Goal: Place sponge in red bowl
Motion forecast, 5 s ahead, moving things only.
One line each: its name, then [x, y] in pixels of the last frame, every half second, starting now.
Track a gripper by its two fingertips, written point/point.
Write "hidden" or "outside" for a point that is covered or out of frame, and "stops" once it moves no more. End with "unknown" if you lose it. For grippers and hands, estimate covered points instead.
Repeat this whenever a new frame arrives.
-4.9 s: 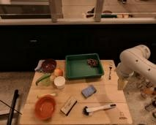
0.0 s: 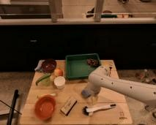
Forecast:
blue sponge: [89, 92] [89, 92] [89, 92] [89, 92] [89, 92] [89, 92] [89, 92] [89, 92] [89, 92] [90, 91] [90, 88]
robot's right gripper: [94, 104]/[85, 89] [93, 104]/[85, 89] [93, 104]/[85, 89] [94, 104]/[86, 89] [94, 102]/[86, 87] [93, 100]/[85, 86] [91, 97]/[87, 91] [89, 94]/[89, 93] [89, 94]/[89, 93] [90, 94]/[90, 93] [91, 89]/[90, 88]

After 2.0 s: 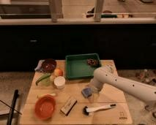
blue sponge: [89, 92] [89, 92] [89, 92] [89, 92] [89, 92] [90, 91] [90, 88] [87, 88] [82, 89] [78, 91] [73, 92]
robot's right gripper: [94, 102]/[86, 87] [93, 100]/[85, 86] [91, 97]/[87, 91] [89, 94]/[89, 93] [89, 94]/[89, 93] [90, 94]/[90, 93] [91, 89]/[90, 88] [90, 89]/[90, 88] [90, 89]/[90, 88] [83, 89]/[82, 88] [77, 90]/[76, 89]

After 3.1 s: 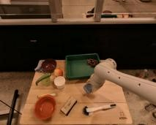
blue sponge: [90, 87] [86, 88] [81, 90] [77, 91] [72, 92] [68, 94] [63, 95] [58, 96] [54, 98] [49, 99] [45, 100]
robot's right gripper: [91, 89]/[90, 88] [90, 89]/[90, 88] [90, 89]/[89, 88] [82, 89]/[81, 88] [74, 90]/[73, 89] [66, 92]/[65, 91] [60, 94]/[59, 94] [55, 96]/[54, 95] [50, 97]/[49, 96] [47, 99]/[46, 99] [45, 100]/[44, 100]

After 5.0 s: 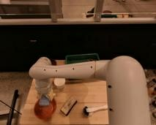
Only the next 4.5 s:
robot's right gripper: [45, 100]/[44, 100] [43, 102]/[42, 102] [42, 102]/[41, 102] [42, 103]/[41, 103] [42, 103]/[41, 103] [42, 103]/[41, 103] [42, 103]/[41, 103] [43, 102]/[40, 103] [46, 102]/[37, 103] [46, 102]/[37, 103]

